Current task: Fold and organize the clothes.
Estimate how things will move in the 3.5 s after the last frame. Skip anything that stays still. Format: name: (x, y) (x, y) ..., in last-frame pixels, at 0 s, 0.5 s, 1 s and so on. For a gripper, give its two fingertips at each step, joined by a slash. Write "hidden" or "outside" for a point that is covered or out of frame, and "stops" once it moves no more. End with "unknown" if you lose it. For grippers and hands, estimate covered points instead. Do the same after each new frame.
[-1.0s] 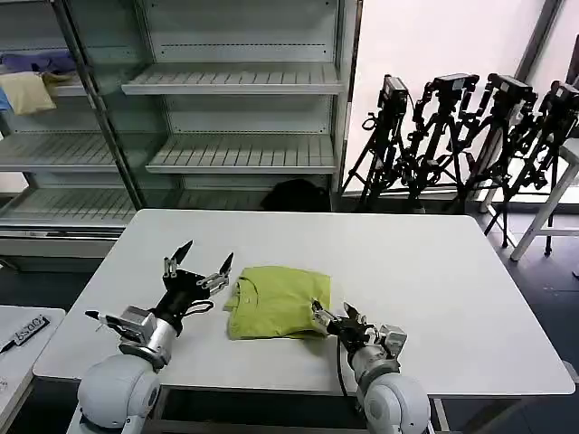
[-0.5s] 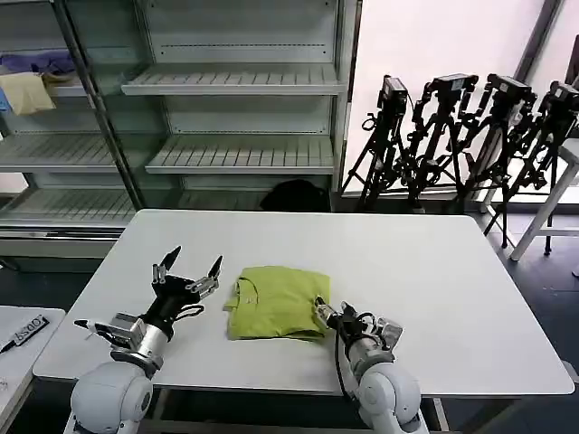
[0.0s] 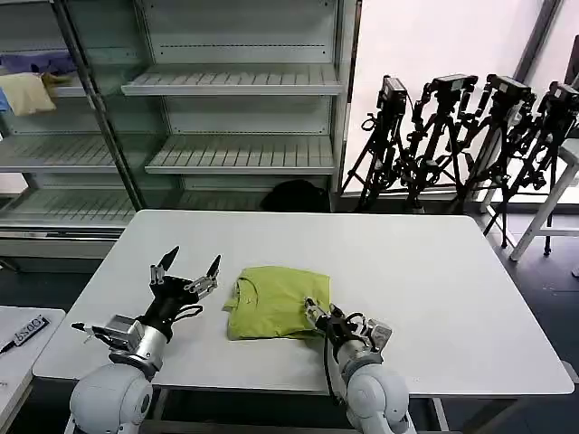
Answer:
folded lime-green shirt: (279, 303) (279, 303) (294, 305) (300, 306) stops
robot's left gripper: (182, 247)/(217, 253) (181, 246)/(217, 253) (181, 250)/(217, 256) (189, 253)/(224, 259) (193, 258)/(227, 263) (179, 277)/(212, 280) (166, 278)/(199, 278) (161, 273)/(194, 273)
robot's right gripper: (311, 300)/(322, 303) (317, 305)/(317, 305) (330, 299)/(330, 299) (328, 295)/(355, 303) (351, 291)/(381, 295) (385, 289)/(420, 285) stops

